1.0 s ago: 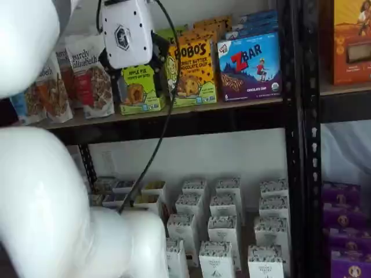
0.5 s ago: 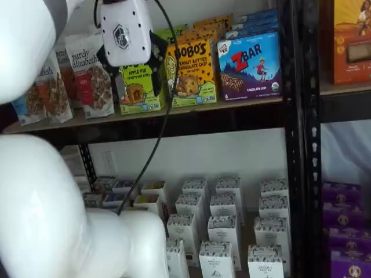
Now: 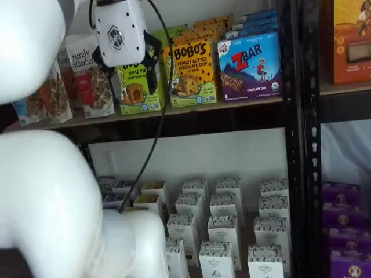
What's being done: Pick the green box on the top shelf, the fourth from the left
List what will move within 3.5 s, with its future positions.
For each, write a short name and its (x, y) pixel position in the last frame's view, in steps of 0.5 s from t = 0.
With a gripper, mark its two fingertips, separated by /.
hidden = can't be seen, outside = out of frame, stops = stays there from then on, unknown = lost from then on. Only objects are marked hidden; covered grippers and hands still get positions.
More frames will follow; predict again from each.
white gripper with black fingers: (114, 101)/(152, 94) (112, 96)/(148, 89) (112, 91)/(146, 84) (115, 82)/(147, 76) (116, 72)/(146, 65) (116, 63)/(144, 57) (117, 60)/(144, 53) (118, 57)/(144, 50)

